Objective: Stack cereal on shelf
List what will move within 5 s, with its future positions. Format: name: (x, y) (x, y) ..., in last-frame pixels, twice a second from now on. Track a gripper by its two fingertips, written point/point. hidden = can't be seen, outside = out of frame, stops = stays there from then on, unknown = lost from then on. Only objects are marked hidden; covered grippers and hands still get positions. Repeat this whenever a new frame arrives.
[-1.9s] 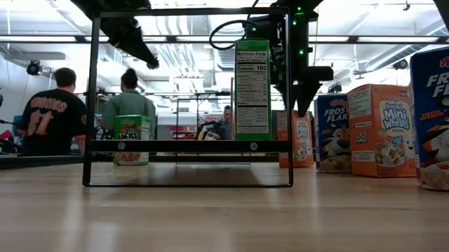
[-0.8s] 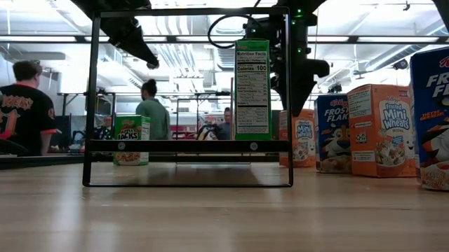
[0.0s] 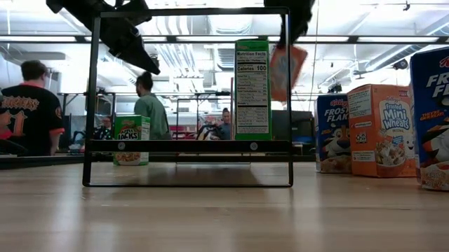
orange Mini Wheats box: (286, 73) (246, 5) (205, 34) (182, 71) (190, 93) (187, 109) (187, 109) (187, 109) (189, 109) (191, 110) (192, 110)
robot's left gripper: (158, 73)/(158, 73) (153, 61)/(153, 61) (143, 37)/(143, 37) (138, 38)/(138, 38) (138, 39)/(138, 39) (139, 38)/(139, 38) (138, 25)/(138, 25) (146, 55)/(146, 55) (155, 83)/(155, 83) (184, 94)/(184, 94) (180, 102)/(180, 102)
robot's right gripper: (278, 47)/(279, 52) outside (210, 3)/(215, 16) (182, 40)/(190, 49) (190, 61)/(197, 66) (190, 65)/(200, 71) (196, 49)/(201, 55) (217, 45)/(216, 48) (227, 38)/(227, 41) (248, 37)/(247, 38) (260, 48)/(259, 49)

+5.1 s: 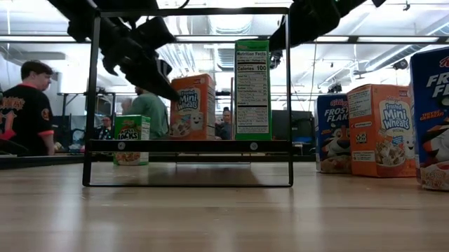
orange Mini Wheats box: (192, 110) (196, 110) (200, 111) (202, 110) (204, 110) (204, 109) (205, 109) (208, 109) stops
robot's left gripper: (178, 99)/(178, 99) (186, 98)/(186, 98) (181, 107)/(181, 107) (188, 106)/(188, 106) (195, 103)/(195, 103) (190, 105)/(190, 105) (185, 108)/(185, 108) (193, 114)/(193, 114) (195, 119)/(195, 119) (193, 120)/(193, 120) (191, 91)/(191, 91)
robot's right gripper: (260, 49)/(259, 50) (260, 49)/(259, 50) (260, 49)/(259, 50) (260, 50)/(259, 51) (260, 51)/(260, 52) (262, 54)/(261, 55) (263, 58)/(262, 58) (263, 58)/(262, 58) (263, 58)/(262, 58) (263, 58)/(262, 58) (241, 29)/(241, 29)

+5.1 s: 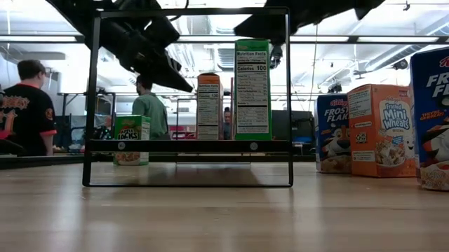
robot's left gripper: (190, 90)/(190, 90) (185, 94)/(185, 94) (185, 94)/(185, 94) (185, 95)/(185, 95) (184, 95)/(184, 95) (184, 96)/(184, 96) (184, 96)/(184, 96) (184, 96)/(184, 96) (182, 92)/(182, 92) (178, 80)/(178, 80) (178, 81)/(178, 81)
robot's right gripper: (235, 31)/(235, 31) (213, 49)/(213, 49) (204, 76)/(204, 76) (204, 77)/(204, 77) (204, 69)/(204, 69) (206, 66)/(206, 66) (208, 76)/(208, 76) (209, 78)/(209, 78) (222, 53)/(222, 53) (299, 69)/(299, 69) (326, 75)/(325, 79)

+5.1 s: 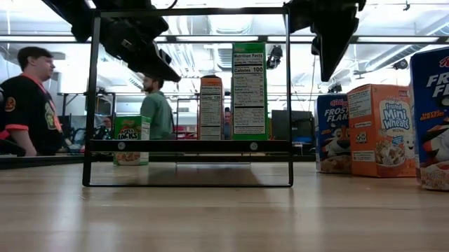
blue Frosted Flakes box: (339, 134) (339, 134) (339, 134) (335, 125) (326, 104) (304, 71) (262, 22) (232, 24) (212, 61) (205, 88) (200, 107)
robot's left gripper: (178, 81)/(178, 81) (178, 81)/(178, 81) (178, 81)/(178, 81) (178, 81)/(178, 81) (178, 75)/(178, 75) (172, 59)/(172, 59) (168, 43)/(168, 43) (161, 41)/(161, 41) (155, 41)/(155, 41) stops
robot's right gripper: (327, 75)/(325, 81) (336, 92)/(330, 96) (334, 105)/(329, 108) (329, 105)/(327, 107) (326, 95)/(324, 98) (301, 34)/(301, 41) outside (229, 2)/(233, 7) (210, 42)/(215, 43) (201, 67)/(205, 68) (199, 85)/(202, 85)

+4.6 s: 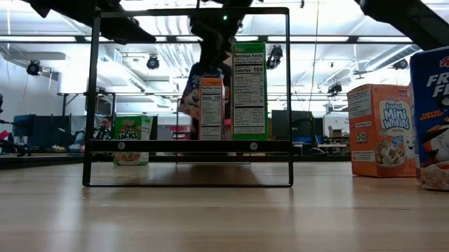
blue Frosted Flakes box: (204, 93) (199, 110) (202, 115) (201, 119) stops
robot's left gripper: (154, 42)/(154, 42) (154, 43)/(154, 43) (154, 43)/(154, 43) (153, 44)/(153, 44) (161, 53)/(161, 53) (181, 96)/(181, 96) (183, 105)/(183, 105) (186, 110)/(186, 110) (189, 110)/(189, 110) stops
robot's right gripper: (200, 73)/(204, 73) (198, 87)/(201, 87) (198, 88)/(203, 89) (198, 82)/(204, 83) (210, 71)/(211, 71) (217, 84)/(217, 84) (213, 98)/(213, 98) (216, 98)/(216, 98) (215, 93)/(215, 93) (214, 92)/(214, 92) (210, 90)/(210, 90)

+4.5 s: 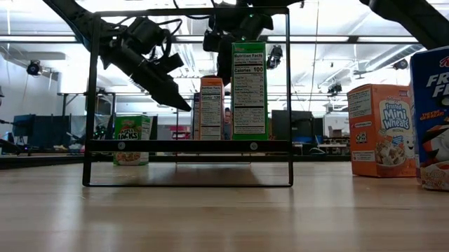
robot's left gripper: (189, 109)/(189, 109) (190, 107)/(190, 107) (186, 114)/(186, 114) (188, 116)/(188, 116) (188, 119)/(188, 119) (188, 119)/(188, 119) (185, 120)/(185, 120) (189, 115)/(189, 115) (191, 117)/(191, 117) (193, 114)/(193, 114) (191, 117)/(191, 117)
robot's right gripper: (214, 92)/(214, 92) (210, 90)/(210, 90) (210, 95)/(210, 95) (207, 95)/(207, 95) (209, 96)/(209, 96) (214, 91)/(214, 91) (231, 73)/(231, 73) (242, 76)/(242, 76) (249, 74)/(249, 74) (250, 78)/(250, 78) (250, 79)/(250, 79)

